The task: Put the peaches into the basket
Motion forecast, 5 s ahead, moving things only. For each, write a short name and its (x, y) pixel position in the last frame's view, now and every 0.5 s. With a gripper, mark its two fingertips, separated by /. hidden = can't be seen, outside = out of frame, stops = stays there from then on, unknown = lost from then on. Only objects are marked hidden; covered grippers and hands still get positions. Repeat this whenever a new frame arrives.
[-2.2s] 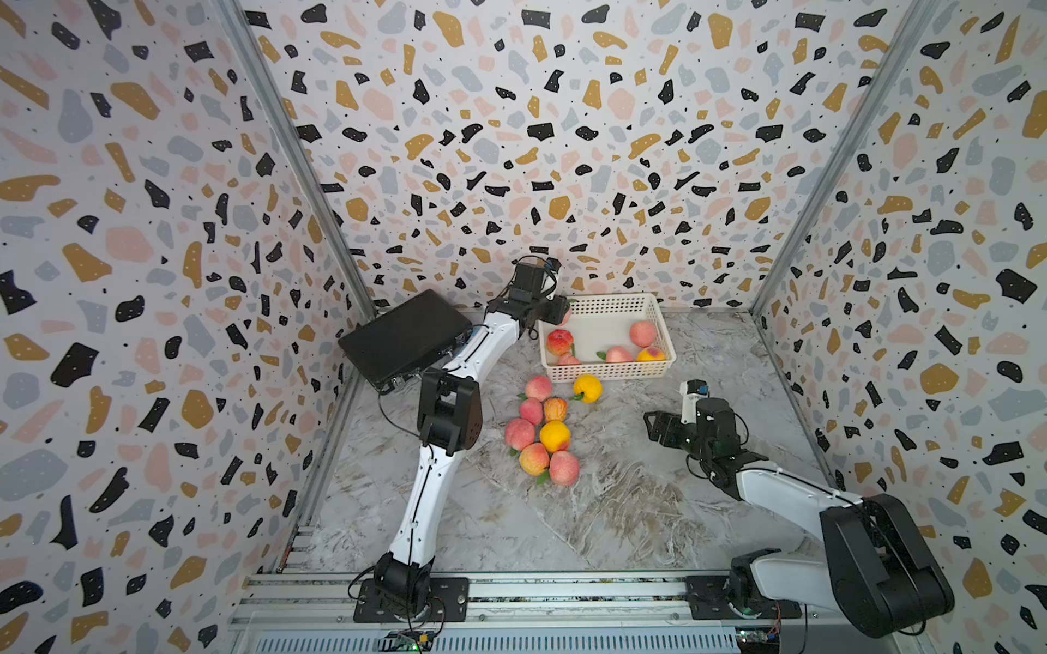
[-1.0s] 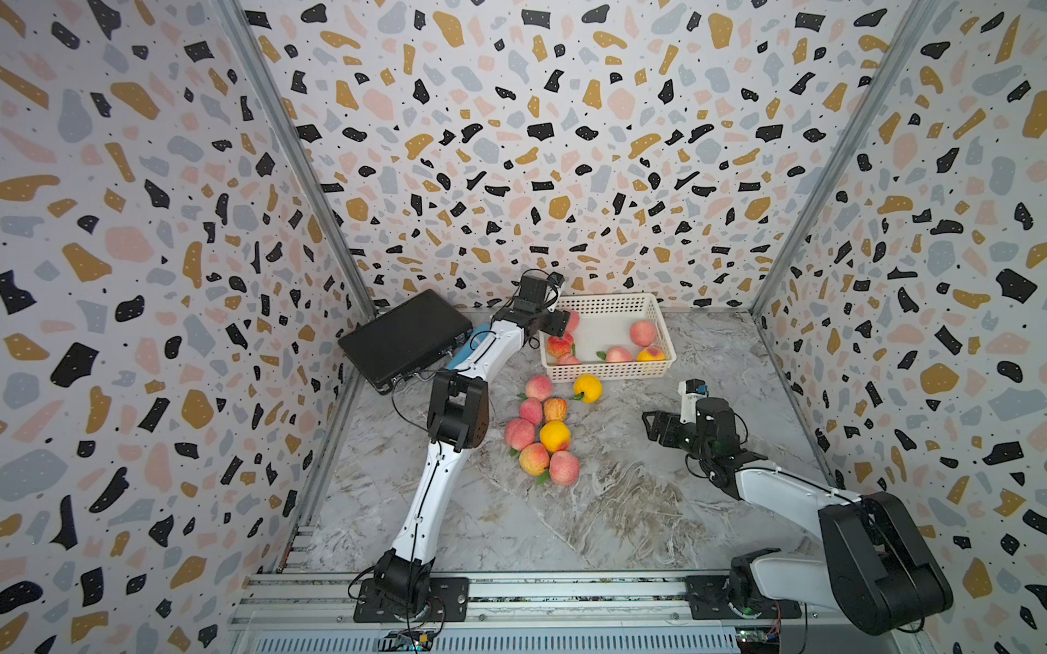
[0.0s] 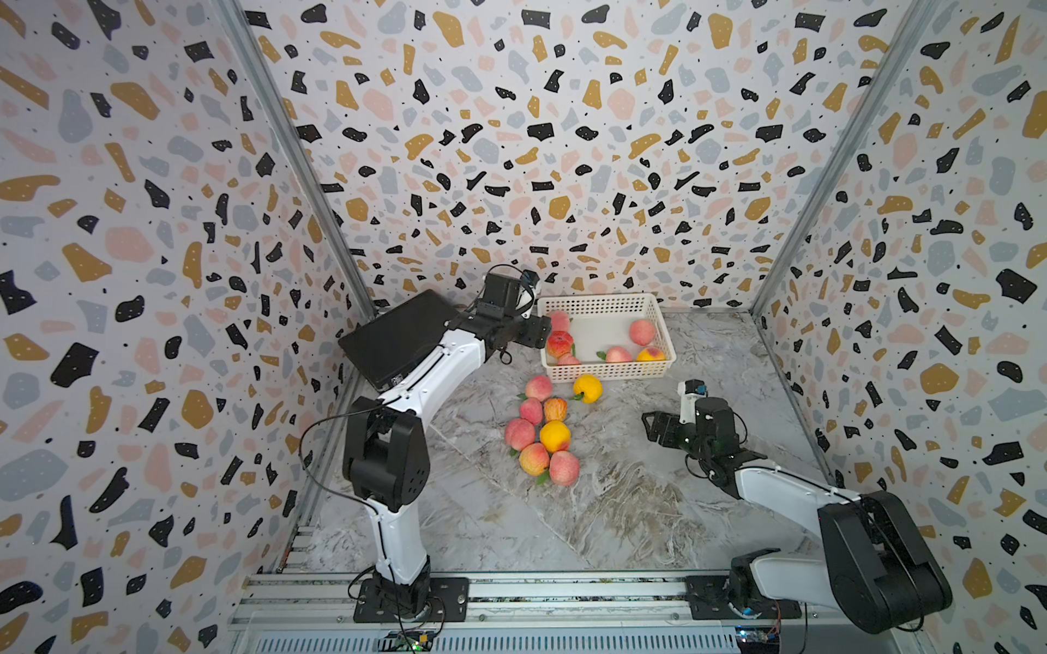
yellow peach: (587, 389) (587, 389) (587, 389) (587, 389) (587, 389) (590, 389) (594, 388) (605, 382) (619, 356) (618, 334) hidden
robot's left gripper: (523, 320)/(552, 329) (487, 365)/(519, 369) (489, 391)/(521, 392) stops
robot's right gripper: (643, 416)/(670, 421) (640, 415)/(668, 419) (622, 425)/(651, 426) (595, 408)/(625, 411) (583, 391)/(612, 398) (581, 385)/(606, 393) (584, 385)/(605, 391) (594, 383)/(615, 388) (609, 360)/(633, 360) (612, 333)/(635, 330) (609, 335)/(630, 331)

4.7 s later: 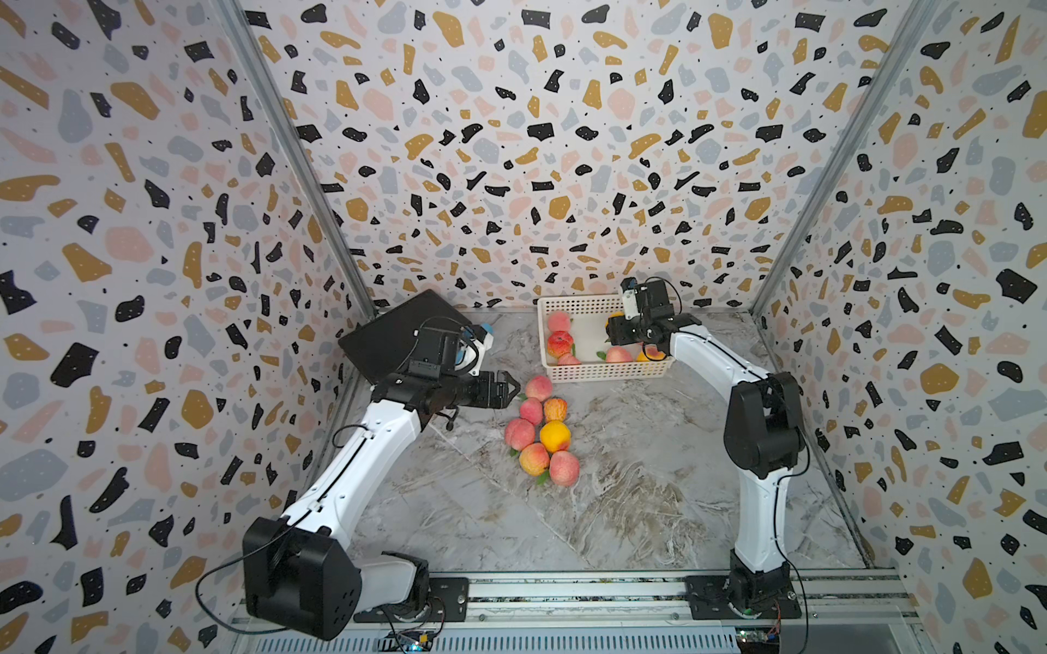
robot's left gripper: (486, 386)/(518, 388) (487, 388)/(519, 390) (487, 389)/(519, 391) (487, 389)/(519, 391) (487, 389)/(518, 391) (490, 395)/(520, 396) (514, 388)/(543, 389) (520, 381)/(549, 385) (523, 384)/(551, 389) (526, 384)/(547, 387) (521, 377)/(542, 381)
robot's right gripper: (607, 329)/(630, 325) (612, 336)/(633, 332) (611, 340)/(635, 336) (610, 338)/(637, 334) (618, 330)/(648, 327) (641, 381)/(671, 382) (639, 413)/(665, 417) stops

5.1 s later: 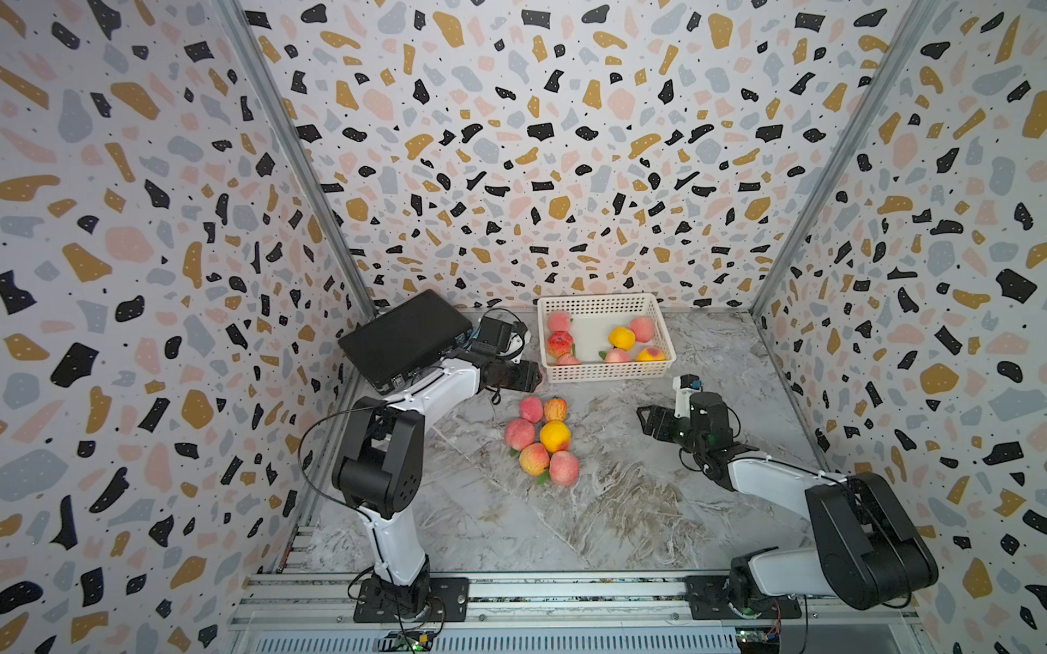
pink peach: (532, 374) (558, 345) (595, 419) (640, 508) (659, 568) (632, 557) (632, 566) stops
robot's left gripper: (520, 376)/(542, 380) (538, 353)/(562, 359) (570, 326)/(591, 337) (568, 338)/(590, 349) (557, 330)/(581, 341) (517, 338)/(544, 346) (446, 383)/(478, 380) (443, 389)/(475, 385) stops
robot's right gripper: (638, 411)/(663, 416) (638, 410)/(663, 415) (639, 409)/(665, 414) (634, 413)/(661, 420) (648, 469)/(682, 475) (661, 447)/(701, 450) (704, 407)/(747, 412) (690, 404)/(732, 411) (672, 440)/(708, 446) (638, 537)/(672, 528) (604, 560)/(641, 548)

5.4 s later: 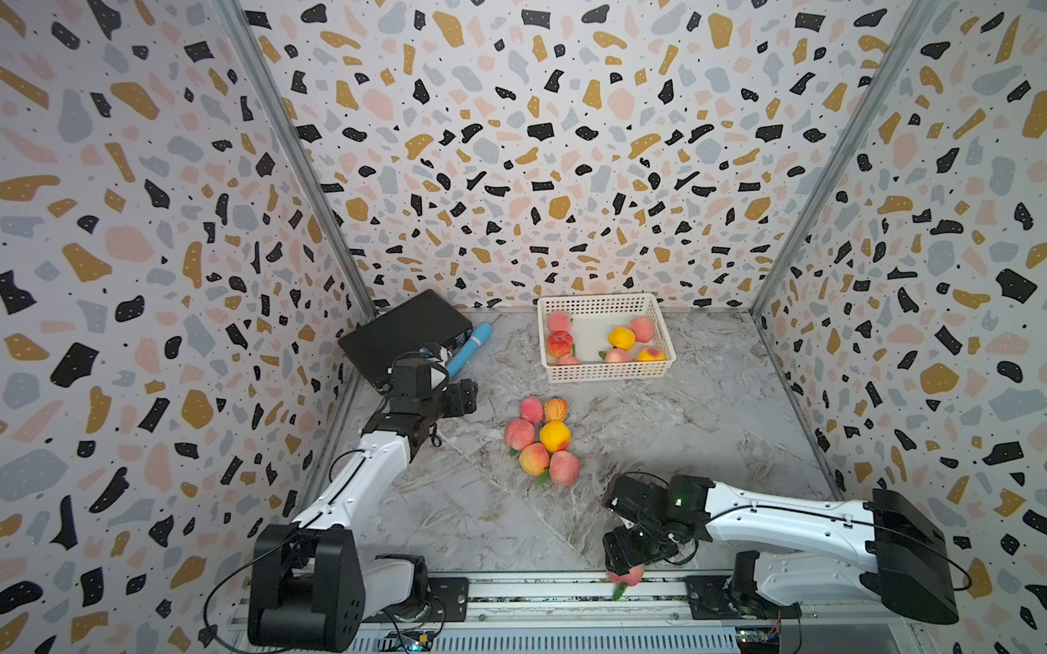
pink peach: (625, 566) hidden hidden hidden (592, 343) (585, 343) (582, 342) (582, 342) (582, 342) (582, 342) hidden
pink peach: (520, 433) (520, 433) (520, 433) (520, 433) (520, 433) (520, 433) (520, 433) (529, 402) (535, 378) hidden (598, 350)
robot's left gripper: (443, 392)/(476, 387) (443, 392)/(476, 387) (462, 412)/(493, 407) (492, 440)/(525, 440) (499, 447)/(530, 447) (504, 428)/(533, 429) (506, 427)/(533, 431) (508, 423)/(530, 427) (537, 340)/(559, 346) (584, 329)/(602, 337) (588, 339)/(609, 351)
robot's right gripper: (609, 567)/(642, 556) (612, 540)/(639, 531) (612, 375)/(638, 373) (594, 341)/(616, 338) (584, 348)/(611, 344) (598, 326)/(631, 321) (621, 345)/(657, 340) (634, 353)/(671, 348) (653, 361)/(692, 359) (666, 381)/(705, 385) (662, 387)/(700, 390)

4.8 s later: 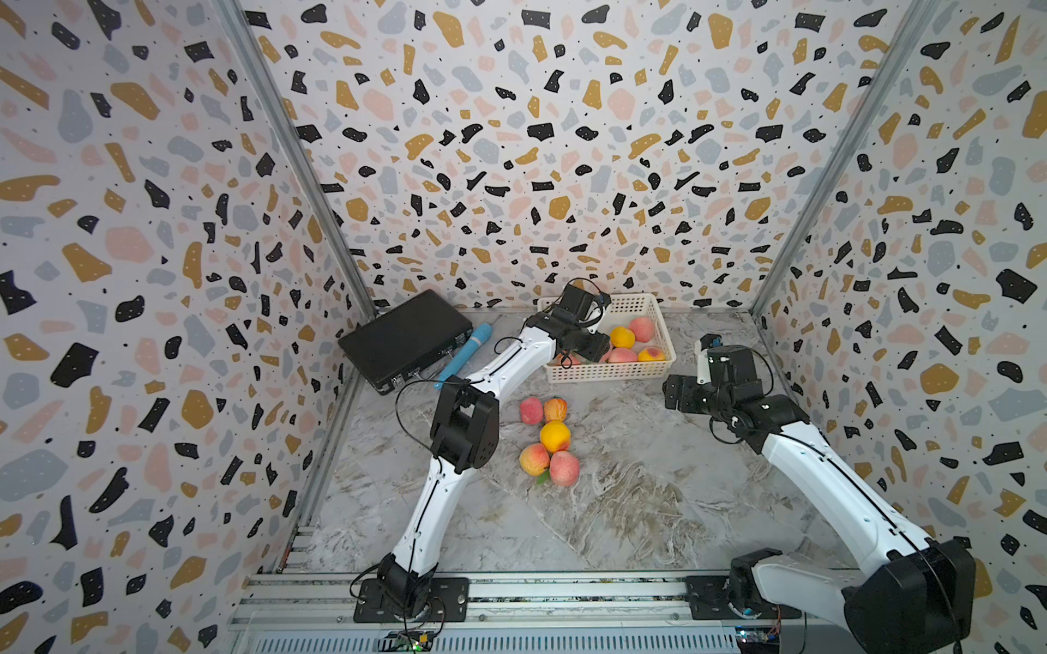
pink peach: (564, 468) (564, 468) (564, 468) (564, 468) (565, 460) (573, 438) (607, 350) (609, 337) stops
yellow peach: (555, 437) (555, 437) (555, 437) (555, 437) (553, 431) (553, 431) (563, 437) (571, 430) (576, 422) stops
robot's left gripper: (591, 339)/(609, 349) (584, 339)/(608, 354) (565, 339)/(592, 351) (493, 365)/(523, 367) (489, 376)/(519, 377) (490, 378)/(520, 378) (490, 391)/(519, 390) (492, 407)/(520, 406) (497, 410)/(526, 410) (514, 409)/(542, 412) (515, 402)/(542, 406)
robot's right gripper: (665, 386)/(703, 389) (660, 388)/(697, 391) (641, 398)/(675, 398) (573, 459)/(604, 446) (557, 473)/(584, 462) (564, 465)/(585, 455) (596, 359)/(620, 354) (597, 342)/(618, 338) (589, 346)/(617, 340) (606, 335)/(638, 329) (624, 374)/(658, 368)

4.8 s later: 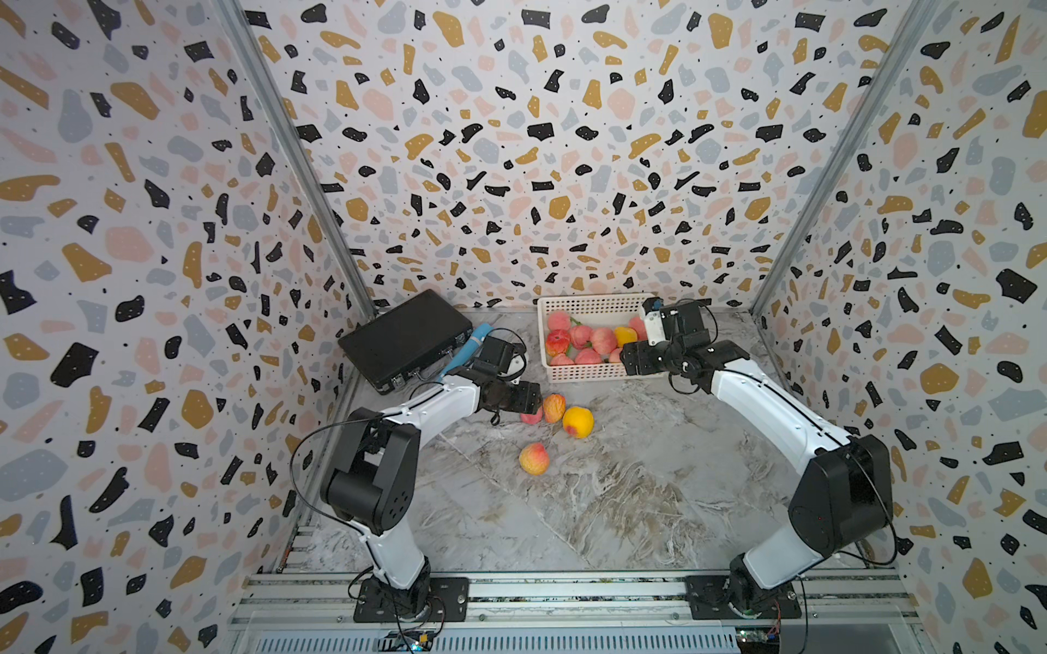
pink peach: (532, 410) (532, 405) (537, 375) hidden hidden hidden hidden (558, 342) stops
yellow peach: (578, 422) (578, 422) (578, 422) (578, 422) (578, 422) (578, 422) (578, 422) (578, 421) (588, 402) (616, 347) (630, 308)
robot's left gripper: (514, 400)/(542, 402) (521, 409)/(543, 412) (529, 381)/(544, 383) (558, 327)/(575, 333) (568, 335)/(587, 344) (562, 330)/(587, 342) (518, 356)/(549, 363) (501, 400)/(533, 407) (501, 397)/(533, 404) (500, 406)/(532, 412) (500, 413)/(532, 419)
robot's right gripper: (619, 356)/(653, 351) (628, 376)/(661, 371) (635, 378)/(669, 374) (639, 392)/(673, 390) (639, 401)/(674, 400) (623, 410)/(658, 407) (586, 425)/(618, 417) (567, 424)/(597, 418) (574, 421)/(596, 415) (617, 346)/(642, 342) (616, 306)/(640, 300)

